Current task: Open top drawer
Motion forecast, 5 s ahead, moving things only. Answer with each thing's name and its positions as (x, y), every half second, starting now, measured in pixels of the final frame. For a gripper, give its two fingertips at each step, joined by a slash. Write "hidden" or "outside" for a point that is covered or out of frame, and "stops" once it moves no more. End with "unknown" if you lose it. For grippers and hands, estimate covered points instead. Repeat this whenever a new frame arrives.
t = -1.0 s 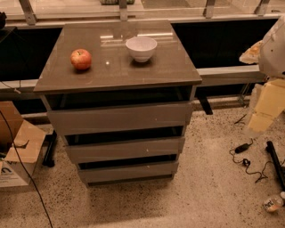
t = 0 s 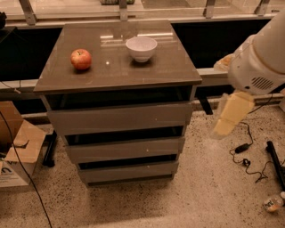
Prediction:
robot gripper: (218, 137)/(213, 132) (201, 136)/(197, 131) (183, 134)/(181, 130) (165, 135)/(163, 131) (150, 135)/(148, 131) (142, 135)/(141, 131) (140, 134)/(139, 130) (139, 130)/(139, 126) (142, 121)/(143, 117) (142, 122)/(143, 118) (139, 126)/(142, 122)

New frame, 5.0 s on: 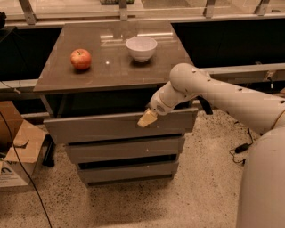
grey drawer: (121, 114) (121, 114) (121, 116) (121, 118) (121, 120) (122, 122) (122, 122) (122, 123) (122, 125) (122, 132) (122, 138)
robot gripper: (139, 126)/(142, 122) (140, 135)/(140, 130) (144, 136)/(144, 131) (148, 134)/(148, 129) (149, 135)/(149, 130) (148, 140)/(149, 135) (146, 149)/(146, 142) (151, 151)/(151, 143) (155, 152)/(155, 145) (156, 162)/(157, 154) (159, 181)/(159, 171)

